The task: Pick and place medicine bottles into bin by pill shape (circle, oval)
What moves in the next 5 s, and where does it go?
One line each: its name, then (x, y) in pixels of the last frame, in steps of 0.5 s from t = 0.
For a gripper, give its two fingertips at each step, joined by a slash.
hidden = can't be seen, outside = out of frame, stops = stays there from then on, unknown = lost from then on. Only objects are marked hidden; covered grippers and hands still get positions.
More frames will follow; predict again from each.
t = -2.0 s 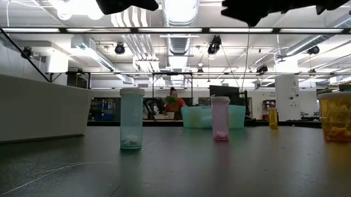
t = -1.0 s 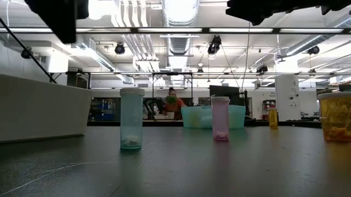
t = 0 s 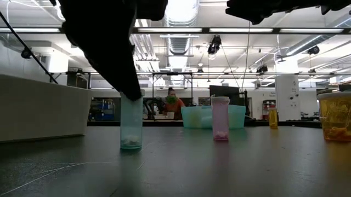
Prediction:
teal pill bottle: (132, 118) (119, 80) (107, 43) (52, 43) (21, 72) hidden hidden hidden hidden hidden hidden
left gripper: (133, 100)/(140, 97) (120, 63)/(127, 60) (108, 25)/(114, 23) (55, 33)/(60, 30) (22, 78)/(27, 74) (17, 102)/(23, 99) (16, 102)/(25, 98) (16, 96)/(25, 92) (38, 67)/(43, 60) (100, 38)/(104, 26) (159, 42)/(165, 31)
right gripper: (225, 11)/(227, 4) (225, 11)/(227, 4) (225, 11)/(227, 4) (225, 12)/(227, 4) (225, 12)/(227, 4) (225, 12)/(227, 4) (225, 12)/(227, 4) (225, 12)/(227, 4) (225, 13)/(227, 5) (234, 3)/(235, 0) outside

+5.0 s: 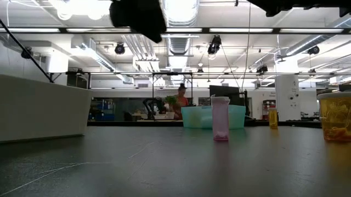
pink pill bottle: (220, 119) (220, 119) (220, 119) (220, 119) (220, 119) (220, 115) (211, 81) (181, 32) (133, 6) (102, 5) (88, 13)
left gripper: (159, 42)/(165, 31) (184, 61)/(192, 53) (212, 66)/(223, 56) (222, 86)/(235, 77) (224, 101)/(235, 96) (225, 101)/(232, 99) (216, 67)/(220, 64) (184, 18)/(188, 17) outside outside (88, 12)/(92, 4)

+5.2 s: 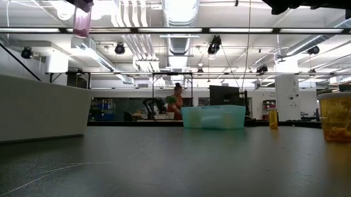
pink pill bottle: (82, 16) (73, 24) (56, 46) (55, 59) (52, 75) (51, 85) (50, 92) hidden hidden hidden hidden
left gripper: (88, 12)/(92, 4) (80, 14)/(84, 13) (63, 37)/(67, 35) (62, 49)/(66, 47) (59, 64)/(63, 62) (58, 75)/(62, 73) (58, 80)/(62, 78) (56, 85)/(61, 83) (55, 92)/(59, 89) (52, 96)/(57, 92) (51, 97)/(58, 90)

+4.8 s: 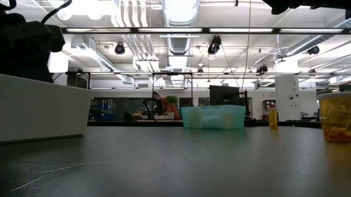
left gripper: (52, 97)/(58, 91) (50, 96)/(58, 89) (66, 72)/(71, 59) (81, 50)/(84, 33) (99, 31)/(99, 12) (120, 21)/(121, 3) (137, 42)/(143, 27) (147, 57)/(151, 48) (152, 60)/(156, 54) (156, 62)/(159, 60) (159, 61)/(160, 59)
right gripper: outside outside outside outside outside outside outside outside outside (241, 55)/(234, 49) (267, 80)/(257, 81)

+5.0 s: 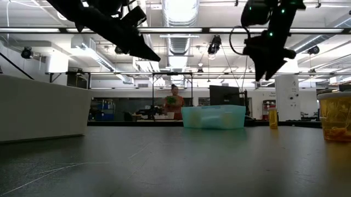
small amber pill bottle: (273, 118) (273, 118) (273, 118) (273, 116) (273, 109) (266, 86) (252, 56) (225, 54) (204, 63) (192, 61) (193, 60)
left gripper: (159, 61)/(160, 59) (157, 56)/(159, 54) (156, 56)/(158, 54) (156, 54)/(158, 52) (157, 51)/(160, 46) (159, 42)/(161, 32) (161, 28)/(162, 13) (172, 42)/(174, 28) (179, 62)/(184, 50) (185, 75)/(192, 63) (188, 72)/(194, 62)
right gripper: (267, 80)/(257, 81) (277, 88)/(267, 87) (277, 104)/(266, 104) (277, 111)/(266, 112) (276, 105)/(268, 107) (268, 83)/(262, 83) (253, 55)/(248, 53) (228, 54)/(222, 49) (209, 63)/(202, 56) (200, 61)/(192, 53) (199, 60)/(191, 52)

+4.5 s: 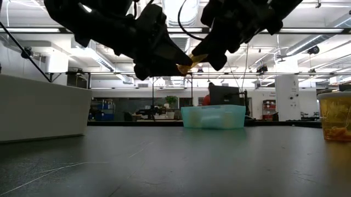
small amber pill bottle: (192, 61) (193, 60) (193, 59) (189, 52) (158, 38) (86, 35) (28, 46) (19, 55) (18, 55) (20, 66) hidden
left gripper: (185, 75)/(192, 63) (188, 72)/(194, 62) (191, 69)/(196, 61) (189, 64)/(192, 56) (156, 49)/(159, 40) (79, 45)/(81, 33) (15, 54)/(18, 42) (5, 63)/(8, 51) (5, 63)/(8, 51) (8, 75)/(10, 63) (17, 71)/(20, 58)
right gripper: (200, 61)/(192, 53) (199, 60)/(191, 52) (198, 59)/(191, 50) (199, 46)/(197, 34) (201, 32)/(204, 17) stops

